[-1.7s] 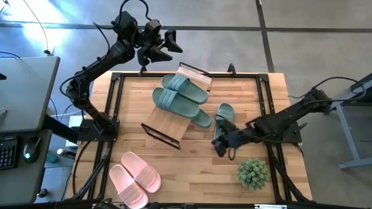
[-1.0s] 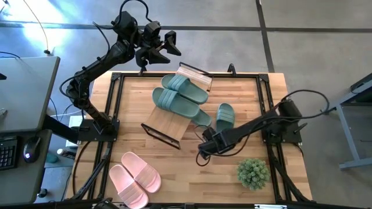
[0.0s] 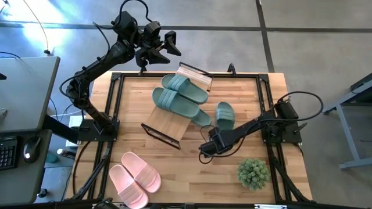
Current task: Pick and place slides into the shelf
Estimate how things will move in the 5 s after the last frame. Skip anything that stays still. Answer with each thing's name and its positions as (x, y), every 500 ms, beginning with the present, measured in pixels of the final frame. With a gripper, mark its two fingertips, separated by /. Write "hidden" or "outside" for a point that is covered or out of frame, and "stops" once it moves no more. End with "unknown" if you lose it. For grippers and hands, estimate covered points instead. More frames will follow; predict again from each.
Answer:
green slide sandal: (224, 121) (226, 119) (226, 118) (226, 118) (225, 115) (223, 110) (220, 106) (217, 102) stops
robot's right gripper: (219, 145)/(219, 145) (232, 139)/(232, 139) (222, 144)/(222, 144) (224, 146)/(224, 146) (229, 143)/(229, 143) (236, 132)/(236, 132) (232, 125)/(232, 125) (227, 121)/(227, 121) (235, 121)/(235, 121) (235, 118)/(235, 118) (244, 117)/(244, 117)

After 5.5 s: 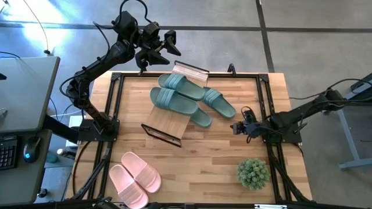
green slide sandal: (219, 102) (219, 102) (219, 102) (214, 100) (206, 96) (198, 93) (196, 92) stops
green slide sandal: (195, 114) (195, 114) (195, 114) (195, 114) (195, 114) (195, 114) (195, 114) (195, 114) (194, 113) (191, 109) (188, 106)
robot's right gripper: (230, 126)/(230, 126) (239, 120)/(239, 120) (233, 118)/(233, 118) (229, 110)/(229, 110) (221, 105)/(221, 105) (212, 101)/(212, 101) (213, 102)/(213, 102) (212, 126)/(212, 126) (207, 130)/(207, 130) (204, 121)/(204, 121) (204, 114)/(204, 114)

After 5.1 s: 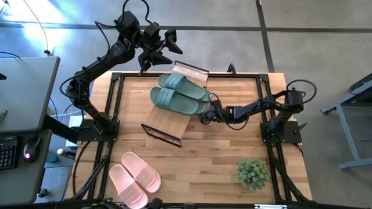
robot's left gripper: (182, 54)/(173, 63) (182, 54)/(173, 63) (182, 54)/(173, 63) (182, 55)/(173, 63) (176, 72)/(164, 79) (158, 84)/(151, 94) (128, 98)/(127, 110) (129, 130)/(128, 140) (127, 156)/(128, 166) (136, 169)/(138, 178) (136, 168)/(140, 176)
robot's right gripper: (205, 113)/(205, 113) (209, 108)/(209, 108) (213, 101)/(213, 101) (209, 100)/(209, 100) (215, 99)/(215, 99) (216, 97)/(216, 97) (213, 102)/(213, 102) (212, 108)/(212, 108) (211, 115)/(211, 115) (213, 119)/(213, 119) (213, 120)/(213, 120)

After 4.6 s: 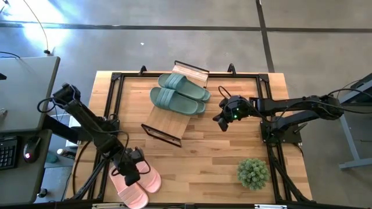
pink slide sandal: (141, 172) (141, 172) (141, 172) (145, 174) (149, 175) (155, 180) (167, 177) (185, 139) (195, 79) (196, 67) (195, 70)
robot's left gripper: (137, 170)/(139, 179) (136, 168)/(140, 175) (140, 173)/(143, 180) (144, 177)/(146, 183) (146, 179)/(146, 179) (155, 184)/(155, 184) (161, 184)/(161, 184) (177, 151)/(177, 151) (186, 78)/(186, 78) (186, 68)/(186, 68) (185, 72)/(185, 72)
robot's right gripper: (213, 120)/(213, 120) (213, 120)/(213, 120) (213, 119)/(213, 119) (213, 119)/(213, 119) (213, 119)/(213, 119) (213, 121)/(213, 121) (222, 123)/(222, 123) (229, 121)/(229, 121) (217, 113)/(217, 113) (191, 101)/(191, 101) (180, 101)/(177, 99)

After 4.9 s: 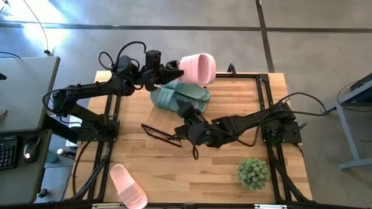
pink slide sandal: (195, 69) (195, 74) (195, 73) (194, 69) (194, 71) (193, 73) (192, 71) (192, 67) (194, 64) (194, 59) (197, 66)
robot's right gripper: (180, 102)/(178, 99) (180, 102)/(176, 100) (191, 100)/(197, 95) (196, 103)/(202, 101) (200, 109)/(206, 108) (173, 138)/(176, 133) (181, 100)/(186, 97) (181, 82)/(186, 79) (180, 77)/(185, 74) (180, 72)/(184, 69) (179, 72)/(188, 67)

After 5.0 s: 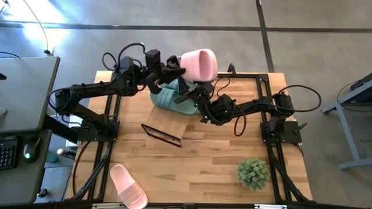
pink slide sandal: (197, 66) (197, 66) (197, 66) (195, 67) (205, 64) (235, 68) (227, 114) (216, 132) (216, 142) (205, 140) (201, 135)
robot's left gripper: (187, 70)/(187, 70) (187, 70)/(187, 70) (188, 73)/(187, 74) (184, 81)/(178, 88) (177, 86)/(169, 94) (166, 90)/(159, 97) (167, 93)/(158, 101) stops
robot's right gripper: (179, 72)/(188, 67) (182, 70)/(187, 67) (187, 67)/(189, 67) (197, 66)/(198, 65) (225, 63)/(227, 62) (232, 88)/(232, 87) (242, 128)/(243, 128) (229, 142)/(230, 142) (228, 150)/(229, 150) (215, 149)/(215, 149) (210, 143)/(211, 142)

